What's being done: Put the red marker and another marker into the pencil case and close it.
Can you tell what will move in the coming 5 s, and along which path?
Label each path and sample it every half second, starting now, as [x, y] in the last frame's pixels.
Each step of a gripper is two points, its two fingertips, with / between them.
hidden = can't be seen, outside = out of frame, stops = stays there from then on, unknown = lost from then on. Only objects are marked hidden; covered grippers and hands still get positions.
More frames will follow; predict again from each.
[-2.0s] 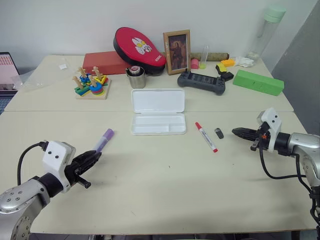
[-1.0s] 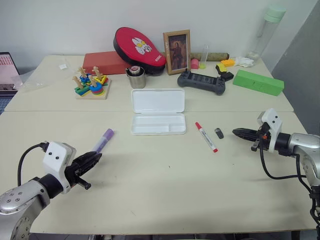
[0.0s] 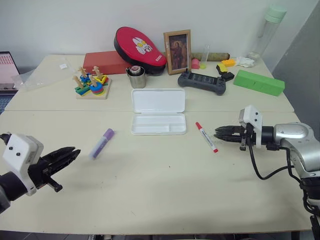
translucent white pencil case: [158, 112] [158, 112] [158, 112] [158, 112] [158, 112] [155, 114] [164, 111] [161, 124] [159, 130] [157, 138] [157, 142]
left gripper: [75, 148]/[81, 150] [77, 148]/[82, 151] [76, 151]/[81, 153] [73, 155]/[79, 157] [75, 157]/[80, 160] [77, 155]/[82, 158] [78, 154]/[84, 157] [82, 152]/[87, 155] [84, 151]/[90, 153] [86, 149]/[91, 152] [86, 147]/[91, 150]
right gripper: [215, 130]/[214, 136] [197, 124]/[195, 146] [186, 125]/[185, 146] [181, 125]/[180, 144] [176, 128]/[174, 146] [174, 128]/[174, 139] [175, 132]/[174, 136] [178, 145]/[178, 149] [177, 154]/[176, 159] [176, 161]/[176, 168] [175, 161]/[177, 176]

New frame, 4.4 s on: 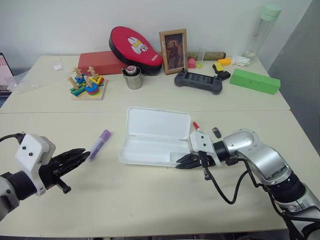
translucent white pencil case: [157, 137] [157, 141] [157, 146] stops
red and white marker: [206, 137] [206, 137] [206, 137] [206, 137] [206, 137] [206, 137] [206, 137] [207, 137] [202, 137] [188, 138] [173, 143]
left gripper: [86, 149]/[90, 152] [86, 148]/[91, 151] [86, 146]/[91, 149] [90, 147]/[94, 150] [98, 151]/[103, 154] [107, 152]/[111, 157] [119, 149]/[122, 154] [122, 146]/[125, 151] [120, 142]/[124, 147] [115, 136]/[119, 142] [110, 130]/[114, 135]
right gripper: [176, 161]/[175, 167] [175, 161]/[177, 174] [175, 161]/[178, 182] [178, 150]/[182, 175] [188, 138]/[189, 162] [198, 127]/[196, 149] [204, 127]/[196, 144] [204, 130]/[199, 138] [198, 132]/[195, 137] [183, 133]/[182, 139] [166, 140]/[166, 147]

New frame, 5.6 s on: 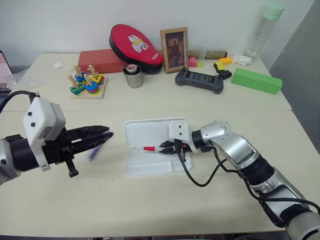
red and white marker: [166, 149] [167, 157] stops
left gripper: [110, 128]/[114, 134] [110, 130]/[114, 134] [107, 136]/[112, 142] [91, 135]/[94, 137] [82, 134]/[85, 134] [78, 131]/[91, 136] [87, 137]/[106, 143] [98, 141]/[117, 146] [102, 142]/[119, 147] [97, 142]/[115, 147] [100, 141]/[116, 145]
right gripper: [159, 146]/[159, 152] [158, 136]/[159, 158] [173, 126]/[174, 152] [176, 123]/[177, 149] [178, 121]/[178, 147] [179, 122]/[178, 148] [185, 121]/[185, 146] [186, 121]/[186, 146] stops

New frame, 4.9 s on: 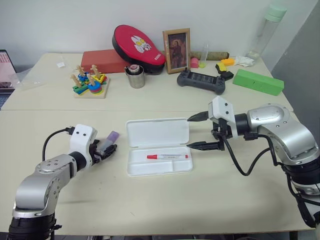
purple highlighter marker: [105, 146] [103, 146] [102, 148] [121, 157] [140, 165] [148, 168] [149, 167] [150, 166] [150, 174] stops
left gripper: [99, 140]/[117, 145] [102, 143]/[111, 145] [102, 144]/[112, 147] [122, 152]/[130, 158] [143, 160]/[147, 169] [152, 163]/[155, 174] [154, 161]/[156, 173] [156, 159]/[157, 172] [157, 149]/[159, 175] [155, 145]/[159, 173] [134, 142]/[139, 175]
right gripper: [187, 121]/[186, 145] [190, 119]/[190, 145] [194, 128]/[196, 155] [195, 128]/[197, 155] [196, 128]/[198, 155] [196, 128]/[198, 155] [196, 127]/[197, 154] [195, 127]/[197, 153] [195, 126]/[197, 152] [195, 125]/[197, 151] [205, 121]/[202, 145]

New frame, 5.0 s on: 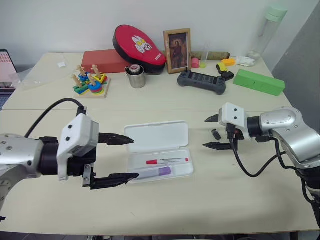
small black eraser: [216, 134] [216, 134] [216, 134] [215, 133] [207, 141] [189, 157] [182, 162] [180, 167] [179, 170] stops
left gripper: [134, 142]/[139, 175] [134, 133]/[142, 168] [135, 131]/[143, 166] [134, 131]/[142, 165] [128, 135]/[137, 168] [123, 135]/[132, 167] [122, 134]/[130, 165] [122, 132]/[130, 163] [120, 116]/[132, 145] [118, 101]/[132, 127] [115, 96]/[131, 120]
right gripper: [205, 121]/[202, 145] [218, 120]/[210, 138] [221, 125]/[213, 138] [218, 130]/[213, 134] [207, 138]/[206, 143] [189, 154]/[188, 159] [182, 160]/[181, 164] [179, 156]/[181, 170] [181, 138]/[183, 161] [187, 127]/[187, 144] [189, 128]/[188, 133]

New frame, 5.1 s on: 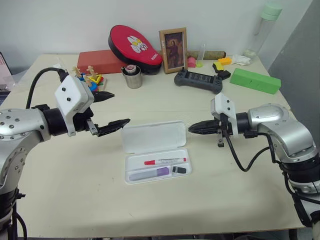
translucent white pencil case: [158, 151] [156, 152] [154, 153] [152, 155] [154, 160] [155, 166] [155, 166] [155, 168] [155, 170] stops
red and white marker: [166, 161] [165, 161] [164, 161] [162, 162] [163, 165] [164, 168] [165, 169] [165, 169] [165, 169] hidden hidden
purple highlighter marker: [150, 174] [149, 175] [148, 175] [146, 176] [146, 178] [146, 179] [146, 179] [146, 179] [146, 179] [146, 179] hidden
small black eraser: [179, 170] [179, 170] [178, 170] [177, 171] [177, 175] [177, 179] [178, 180] [178, 180] [178, 180] [178, 180] hidden
left gripper: [114, 95]/[130, 119] [113, 101]/[128, 126] [112, 106]/[126, 133] [111, 111]/[124, 139] [111, 109]/[125, 136] [111, 116]/[124, 143] [113, 151]/[114, 189] [113, 152]/[113, 191] [114, 156]/[110, 196] [111, 149]/[107, 187] [108, 149]/[104, 187]
right gripper: [189, 128]/[189, 130] [184, 127]/[184, 129] [180, 125]/[180, 127] [174, 124]/[174, 125] [171, 130]/[171, 133] [166, 143]/[166, 145] [157, 144]/[157, 146] [156, 148]/[156, 150] [155, 154]/[156, 156] [157, 160]/[157, 161] [161, 170]/[162, 172]

